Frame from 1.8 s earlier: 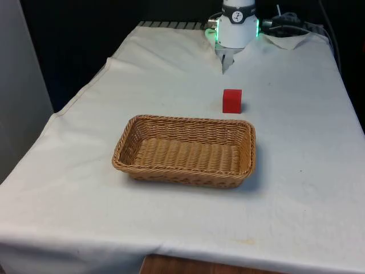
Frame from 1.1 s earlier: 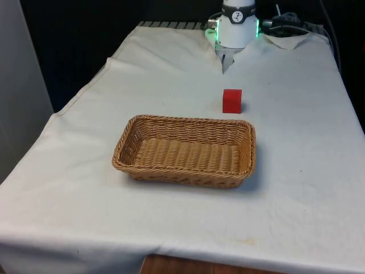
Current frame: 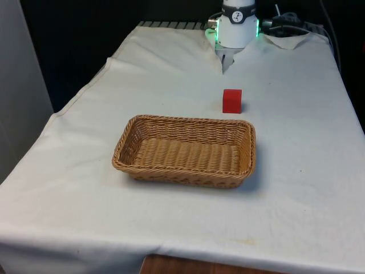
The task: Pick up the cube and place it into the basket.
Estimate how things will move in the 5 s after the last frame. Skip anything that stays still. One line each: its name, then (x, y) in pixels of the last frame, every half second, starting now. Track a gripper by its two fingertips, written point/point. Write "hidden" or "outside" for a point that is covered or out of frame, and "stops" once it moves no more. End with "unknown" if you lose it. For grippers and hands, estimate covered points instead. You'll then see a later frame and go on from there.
black two-finger gripper: outside outside outside outside outside outside outside (215, 10)/(256, 9) (217, 18)/(257, 17) (220, 29)/(260, 27) (221, 41)/(259, 39)

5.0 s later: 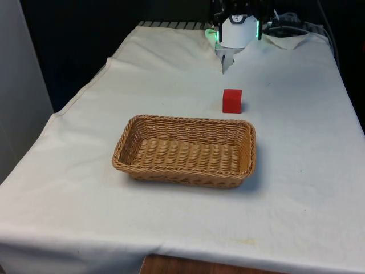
black two-finger gripper: (221, 41)/(259, 39) (220, 48)/(258, 46) (219, 55)/(257, 54) (218, 62)/(255, 62) (217, 70)/(254, 70) (217, 76)/(253, 77) (217, 85)/(253, 86) (218, 94)/(253, 96) (217, 98)/(252, 100) (217, 102)/(251, 105) (216, 103)/(250, 106)

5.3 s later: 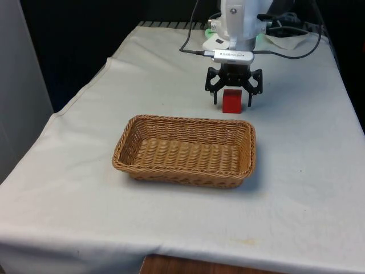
red cube: (232, 101) (232, 101) (232, 101) (231, 100) (230, 95) (230, 85) (229, 75) (228, 66) (228, 57) (227, 49) (227, 41)
black two-finger gripper: (215, 103)/(249, 106) (214, 104)/(249, 106) (221, 107)/(242, 108) (220, 106)/(242, 108) (219, 100)/(241, 102) (219, 91)/(241, 92) (217, 82)/(240, 83) (217, 72)/(239, 73) (216, 64)/(239, 65) (216, 56)/(239, 57) (216, 49)/(239, 49)

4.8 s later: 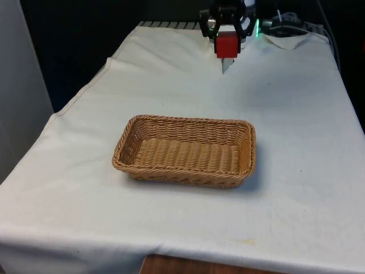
red cube: (227, 45) (227, 37) (227, 25) (227, 12) (226, 4) (225, 4) (224, 5) (223, 5) (222, 11) (221, 19) (218, 27)
black two-finger gripper: (216, 52)/(239, 53) (216, 45)/(239, 45) (215, 33)/(240, 32) (214, 19)/(240, 19) (214, 11)/(239, 11) (212, 12)/(239, 12) (211, 13)/(238, 13) (209, 14)/(237, 14) (208, 20)/(237, 21) (206, 28)/(235, 29) (202, 37)/(233, 39)

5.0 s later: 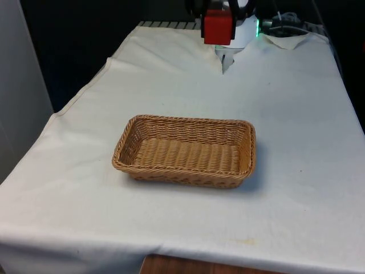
red cube: (218, 27) (214, 38) (213, 41) (213, 47) (213, 56) (213, 66) (213, 75) (215, 90) (218, 105) (220, 118) (221, 128)
black two-finger gripper: (202, 37)/(233, 39) (198, 47)/(230, 50) (196, 50)/(228, 54) (196, 56)/(228, 59) (196, 65)/(227, 69) (197, 75)/(227, 78) (197, 84)/(227, 87) (200, 99)/(230, 102) (203, 114)/(232, 117) (206, 127)/(234, 129) (207, 136)/(235, 138)

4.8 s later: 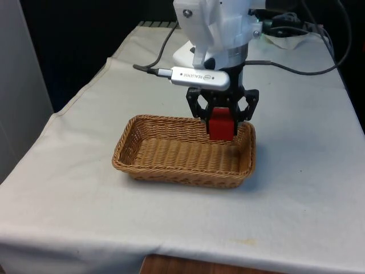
red cube: (221, 124) (221, 134) (220, 143) (220, 147) stops
black two-finger gripper: (208, 133)/(236, 135) (207, 142)/(235, 144) (207, 150)/(234, 152) (207, 154)/(233, 156) (206, 154)/(233, 156) (204, 152)/(235, 155) (199, 150)/(241, 152) (198, 143)/(241, 146) (197, 131)/(241, 135) (195, 120)/(240, 123) (193, 108)/(239, 111)

